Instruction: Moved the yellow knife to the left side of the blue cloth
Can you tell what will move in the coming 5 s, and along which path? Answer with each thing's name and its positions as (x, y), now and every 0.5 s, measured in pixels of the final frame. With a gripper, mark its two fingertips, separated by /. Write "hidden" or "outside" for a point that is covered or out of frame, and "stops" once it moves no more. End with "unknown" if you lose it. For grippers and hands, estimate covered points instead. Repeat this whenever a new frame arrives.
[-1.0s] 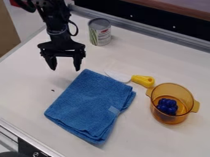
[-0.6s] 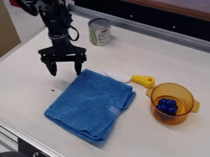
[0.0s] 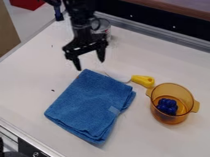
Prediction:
toy knife with yellow handle: (131, 79) (131, 79) (131, 79) (132, 78) (134, 76) (130, 73) (106, 67) (86, 65) (69, 66) (52, 68) (49, 68)
black robot gripper: (80, 70)/(102, 62) (114, 69)/(131, 56) (135, 80)/(147, 66) (139, 84)/(148, 71) (141, 82)/(148, 74) (138, 80)/(142, 74) (113, 71)/(117, 66) (93, 68)/(96, 63) (77, 68)/(79, 62) (61, 68)/(62, 62) (64, 61)/(69, 53)

